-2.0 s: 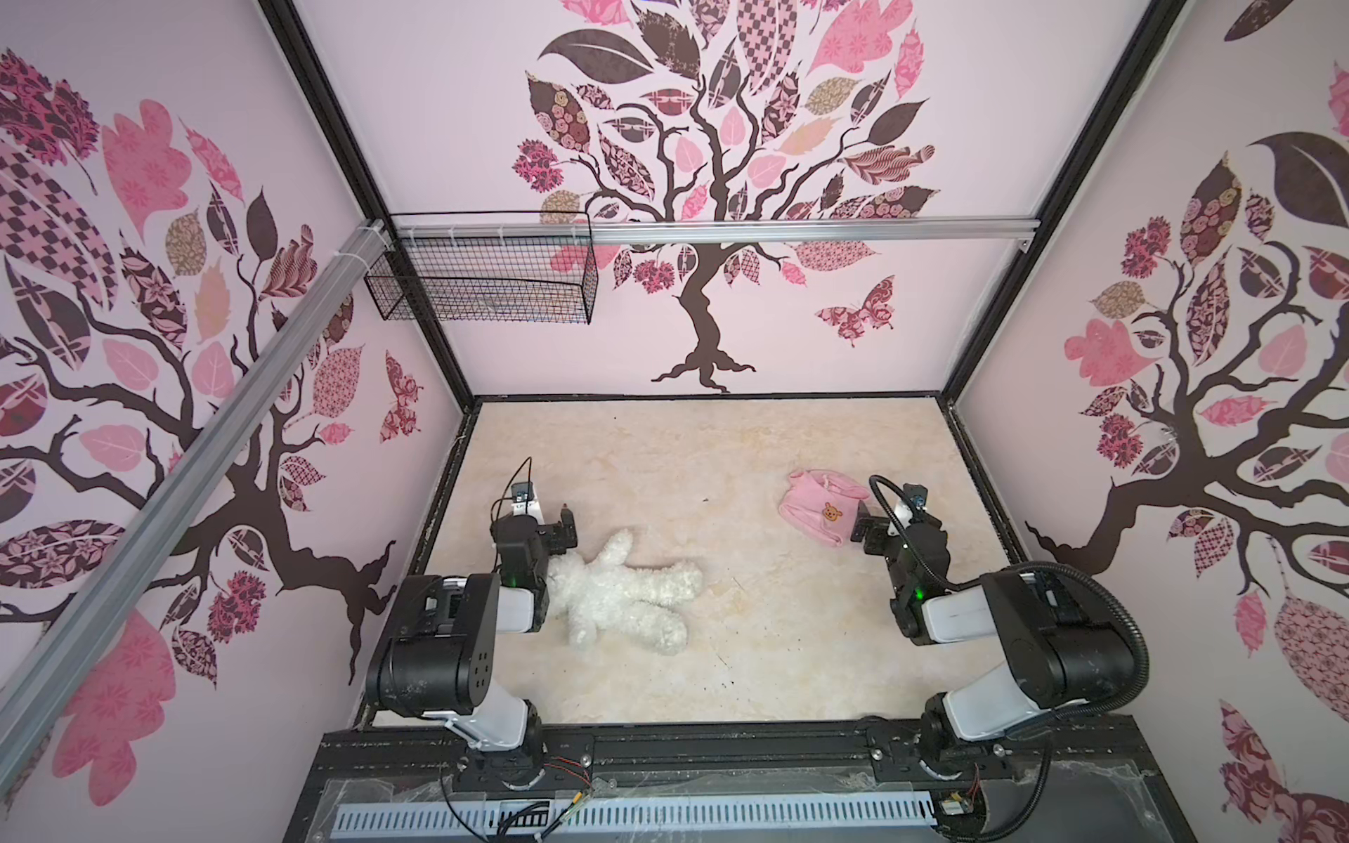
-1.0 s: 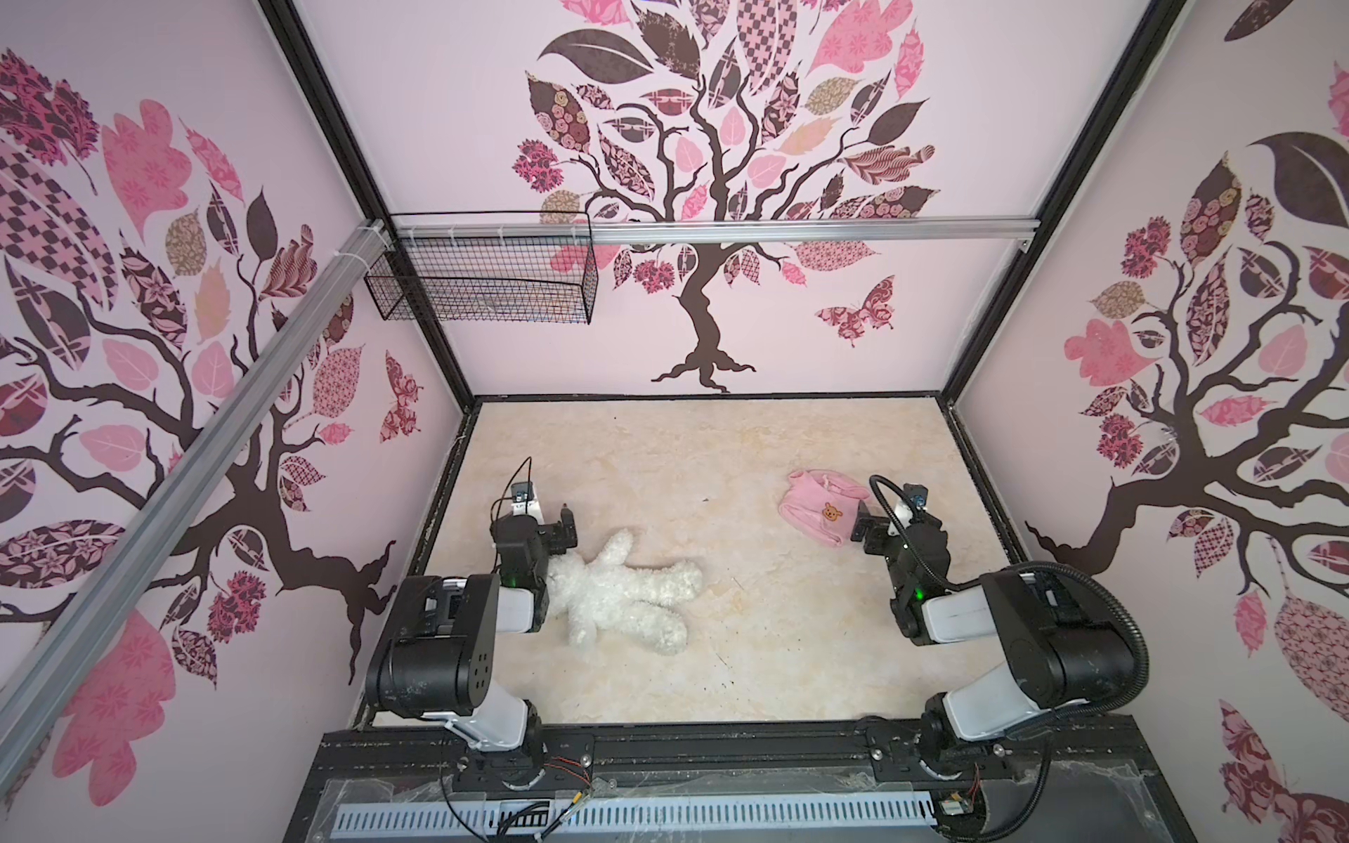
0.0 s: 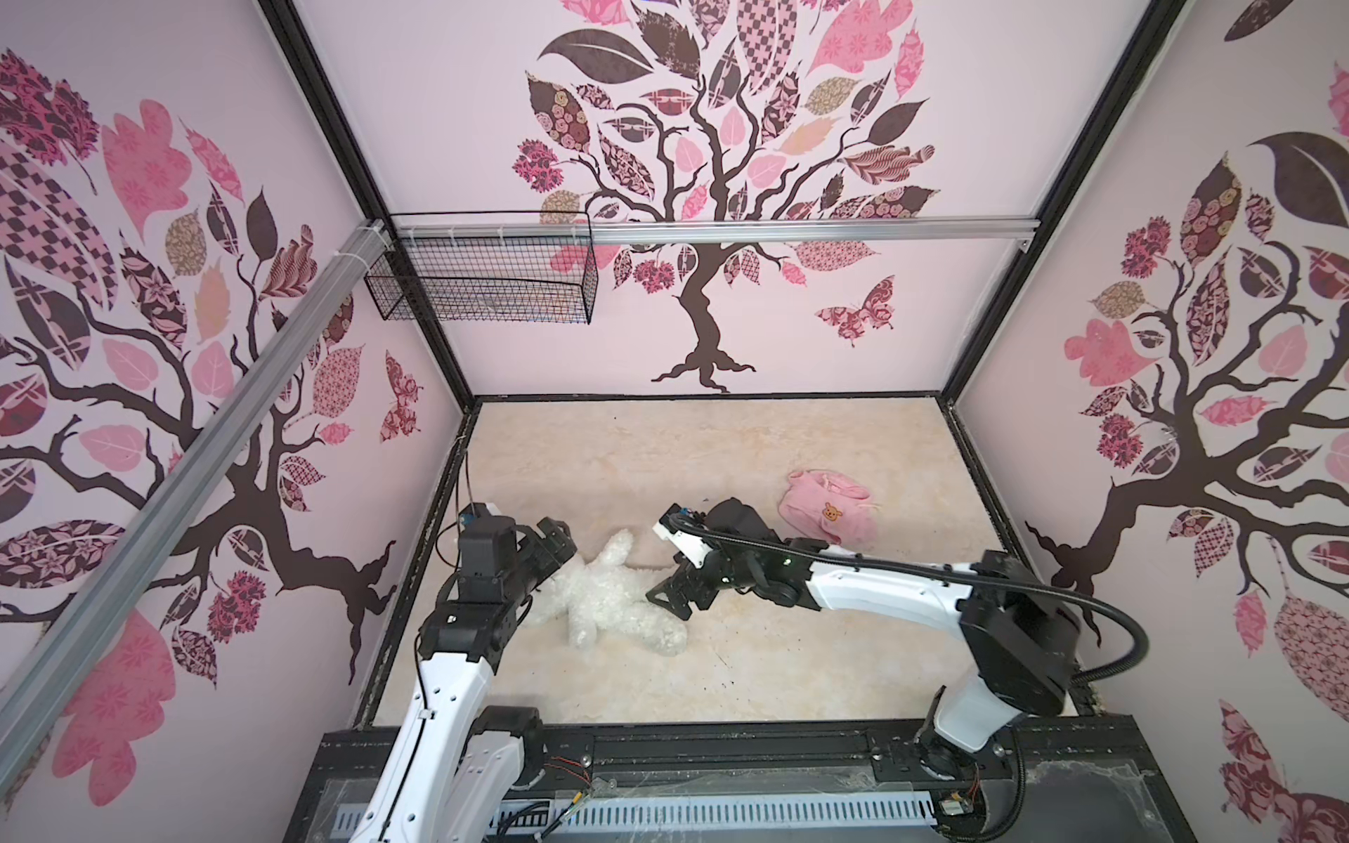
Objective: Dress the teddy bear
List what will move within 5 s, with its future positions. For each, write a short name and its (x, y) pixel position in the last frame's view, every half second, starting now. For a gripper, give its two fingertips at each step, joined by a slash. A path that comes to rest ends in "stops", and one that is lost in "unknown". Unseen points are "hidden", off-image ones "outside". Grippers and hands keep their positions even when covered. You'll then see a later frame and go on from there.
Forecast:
white teddy bear: (603, 592) (660, 575) (711, 559) (733, 547) (753, 530) (779, 532) (795, 562) (800, 586) stops
robot's left gripper: (524, 560)/(565, 526) (547, 589)/(582, 553) (608, 566)/(642, 542) (682, 556)/(717, 545) (710, 536)/(742, 529) (752, 536)/(770, 535) (773, 580)/(788, 579) (772, 588)/(791, 586) (756, 581)/(784, 579) (728, 572)/(761, 571) (714, 565)/(748, 565)
robot's right gripper: (648, 596)/(675, 560) (620, 589)/(631, 572) (736, 569)/(739, 568) (737, 564)/(740, 563) (764, 547)/(766, 546) (786, 549)/(788, 548) (806, 590)/(809, 590) (807, 597)/(829, 597) (837, 509)/(884, 521) (842, 489)/(883, 504) (846, 489)/(857, 493)

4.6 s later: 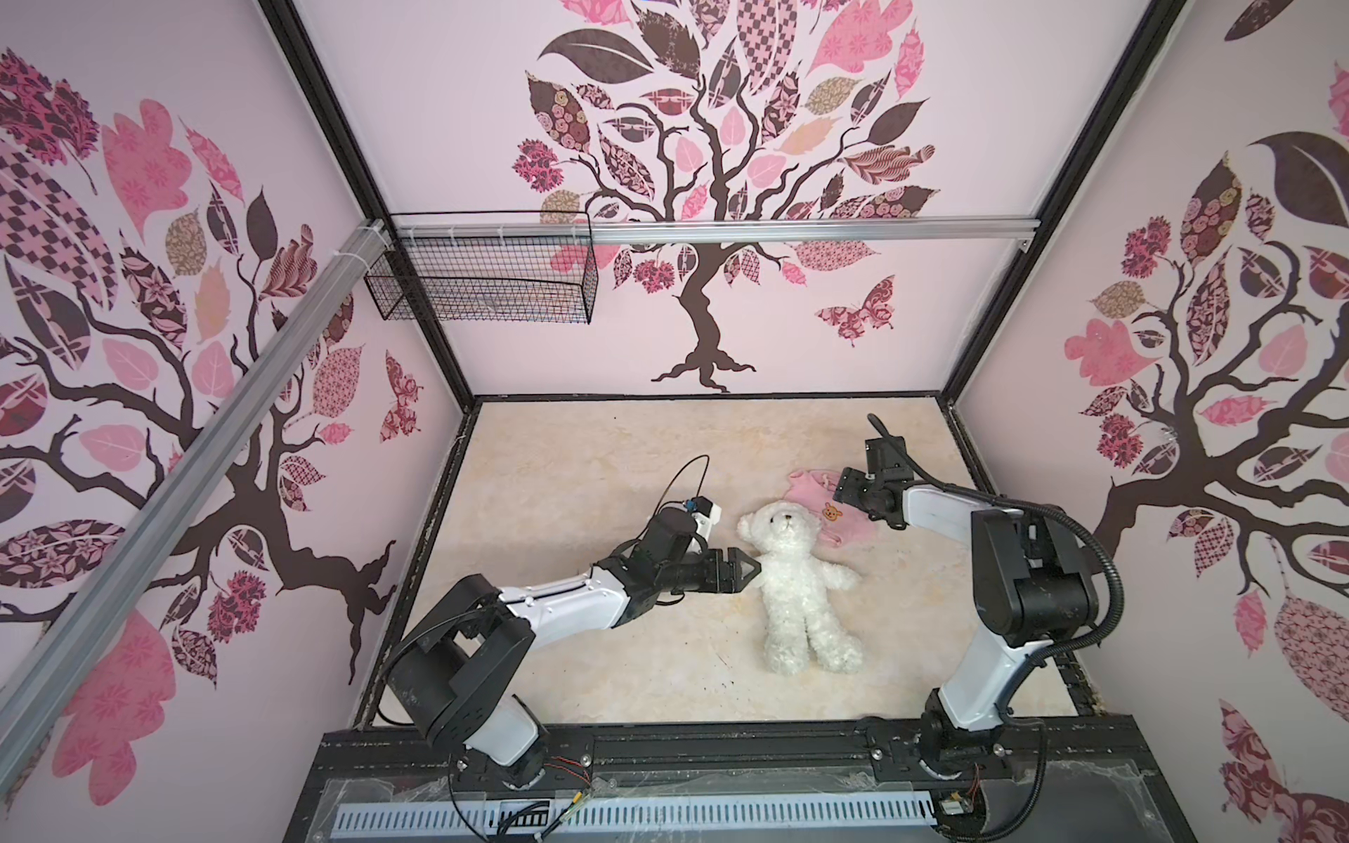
pink doll hoodie: (824, 506) (818, 504) (733, 501) (688, 563) (669, 556) stops
robot's left gripper: (725, 568)/(758, 568) (704, 559)/(739, 558) (633, 543)/(673, 535) (588, 556)/(632, 546) (637, 579)/(672, 581) (662, 557)/(690, 563) (660, 546)/(684, 554) (668, 550)/(685, 556) (670, 554)/(684, 560) (678, 552)/(679, 553) (667, 547)/(668, 547)
robot's right gripper: (842, 486)/(876, 499) (846, 486)/(847, 486) (744, 445)/(745, 445) (678, 533)/(679, 532) (643, 493)/(659, 491) (745, 483)/(771, 483) (773, 531)/(816, 528) (770, 537)/(814, 535) (760, 542)/(804, 542) (760, 541)/(803, 541) (772, 536)/(788, 536)

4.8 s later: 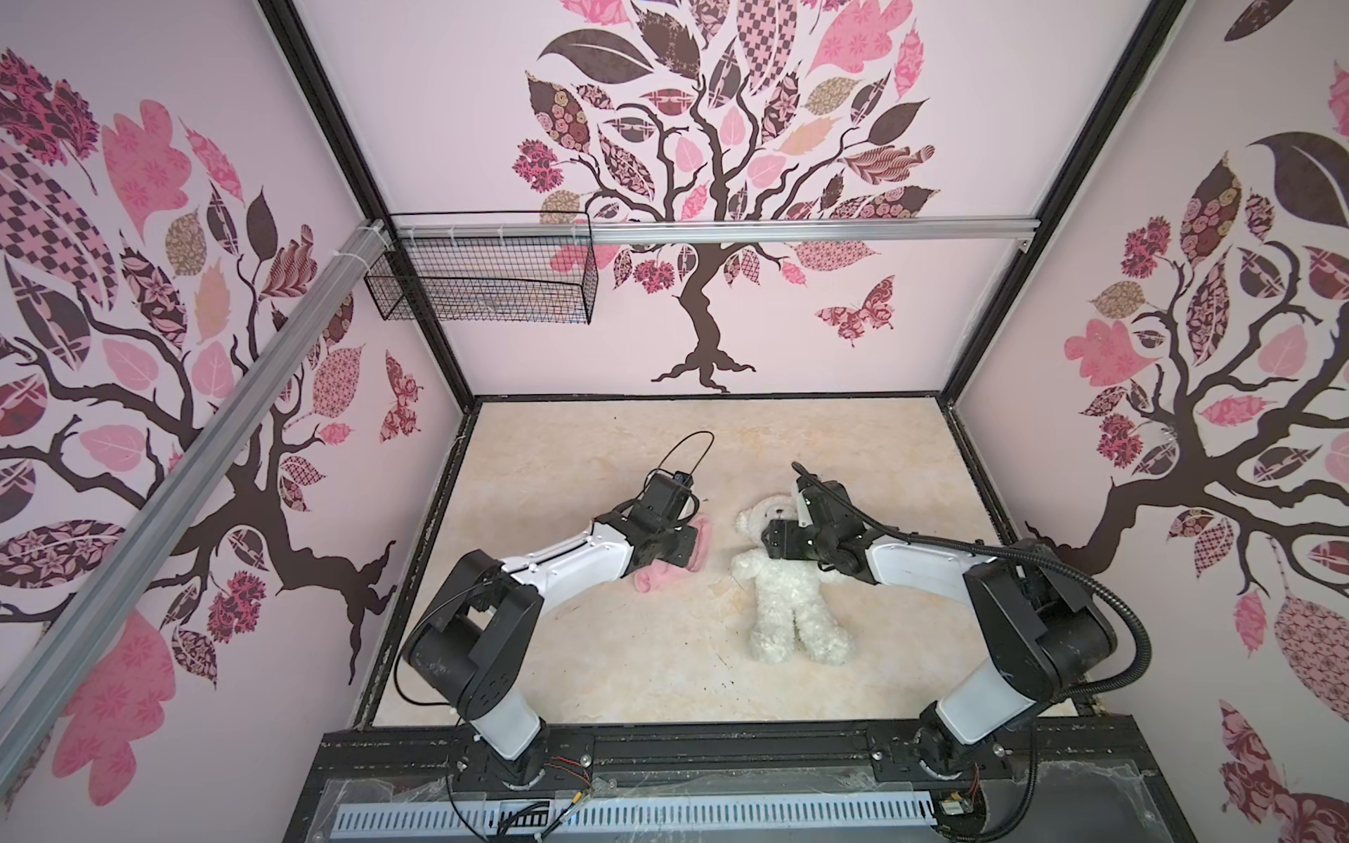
white teddy bear: (788, 575) (787, 598) (776, 616) (753, 625) (741, 633) (736, 637) (736, 639) (736, 639) (731, 636) (733, 635) (740, 629)
robot's left gripper: (678, 538)/(680, 538) (648, 544)/(649, 544) (654, 541)/(655, 541) (652, 557)/(654, 557) (659, 561)/(661, 561) (664, 564)/(665, 564) (683, 566)/(684, 566) (702, 573)/(703, 573) (707, 584)/(708, 584) (695, 584)/(716, 590) (659, 547)/(678, 552)
robot's right gripper: (764, 536)/(799, 537) (775, 551)/(787, 550) (732, 588)/(740, 581) (713, 587)/(722, 579) (702, 595)/(712, 588) (683, 606)/(692, 599) (686, 613)/(692, 606) (683, 601)/(688, 595) (685, 590)/(690, 586) (694, 591)/(698, 585) (703, 591)/(706, 582)

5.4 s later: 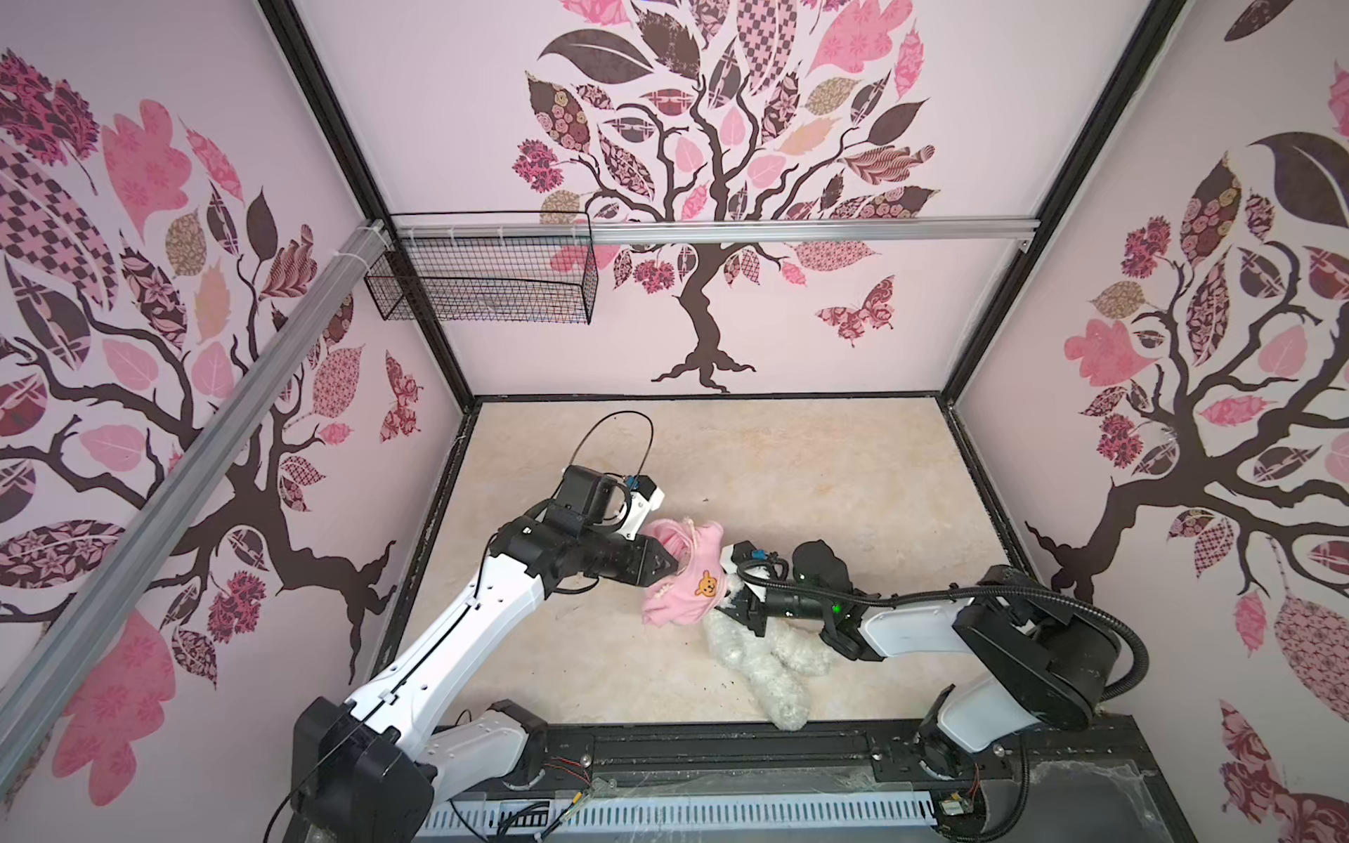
white teddy bear: (740, 626) (742, 626) (744, 626) (741, 624) (739, 620) (736, 601) (729, 592) (729, 592) (730, 593) (742, 607) (744, 596)
robot's left gripper: (664, 564)/(676, 567) (670, 572)/(686, 576) (686, 581)/(709, 592) (694, 583)/(712, 591) (701, 582)/(703, 582) (689, 571)/(691, 572) (690, 564)/(691, 566) (690, 567)/(691, 568) (685, 571)/(686, 573) (691, 586)/(692, 587) (690, 582)/(691, 584)
robot's right gripper: (702, 598)/(705, 588) (702, 602)/(704, 591) (702, 605)/(704, 593) (695, 606)/(697, 595) (695, 603)/(700, 584) (730, 596)/(746, 564) (706, 572)/(712, 563) (703, 571)/(704, 569) (738, 557)/(738, 556) (720, 567)/(721, 566) (744, 554)/(747, 543)

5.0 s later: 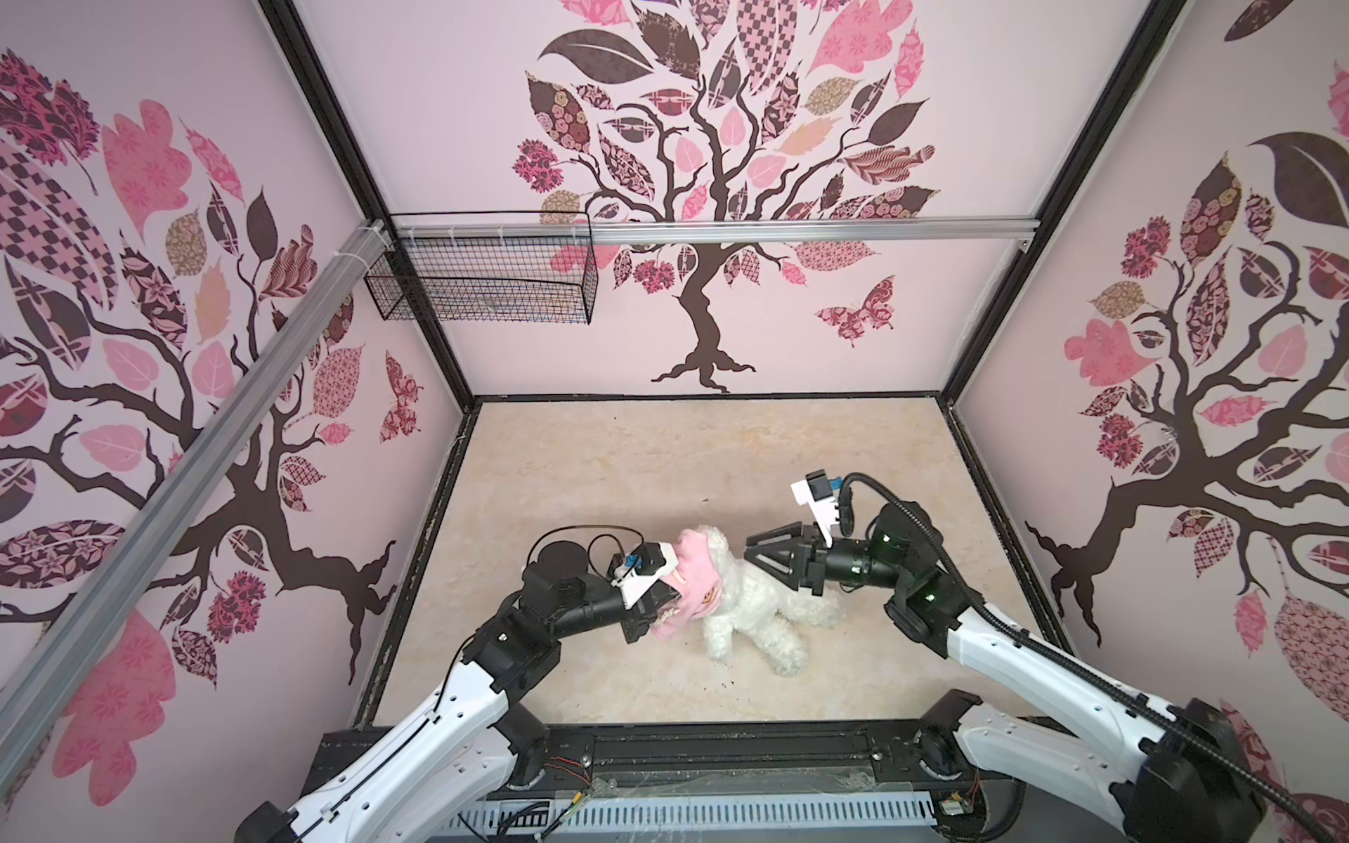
robot's right gripper: (744, 554)/(747, 543) (729, 563)/(730, 559) (716, 579)/(718, 575) (704, 584)/(704, 583) (743, 540)/(743, 540) (709, 591)/(712, 583) (698, 585)/(701, 580) (707, 579)/(709, 576) (734, 550)/(734, 550) (749, 555)/(749, 555) (738, 556)/(738, 556)

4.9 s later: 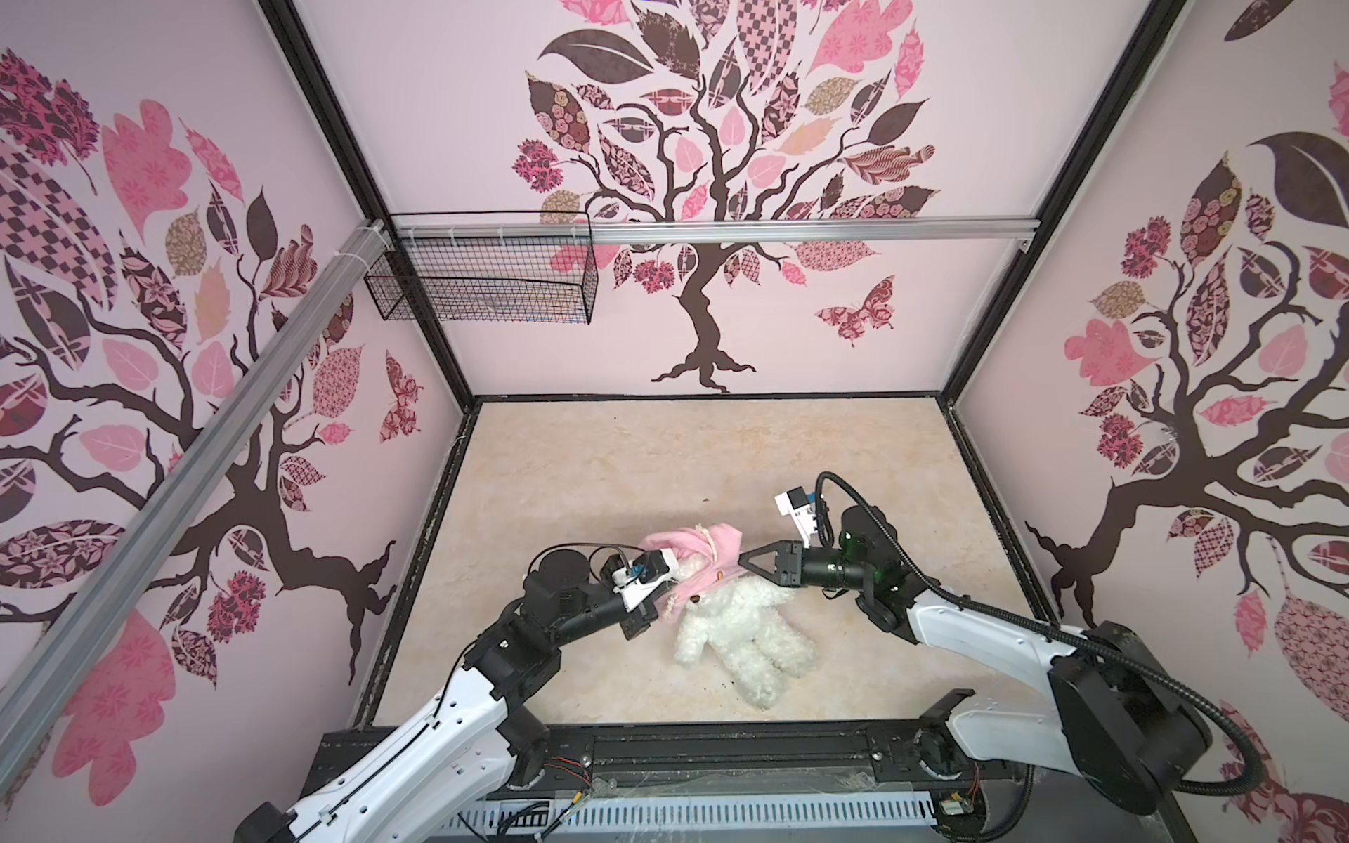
white teddy bear: (736, 620) (729, 583) (726, 556) (729, 558) (729, 558) (729, 558) (729, 546) (729, 535) (729, 529) (728, 524) (727, 535)
pink doll hoodie: (694, 565) (674, 557) (664, 553) (671, 555) (672, 552) (672, 552) (674, 555) (679, 558) (683, 568) stops
robot's right gripper: (742, 558)/(742, 558) (741, 552)/(750, 548) (708, 596)/(710, 591) (699, 583)/(703, 577) (690, 576)/(695, 569) (686, 571)/(686, 570) (716, 580)/(716, 580) (735, 569)/(735, 569) (737, 570)/(738, 570) (749, 566)/(749, 566) (744, 578)/(745, 577)

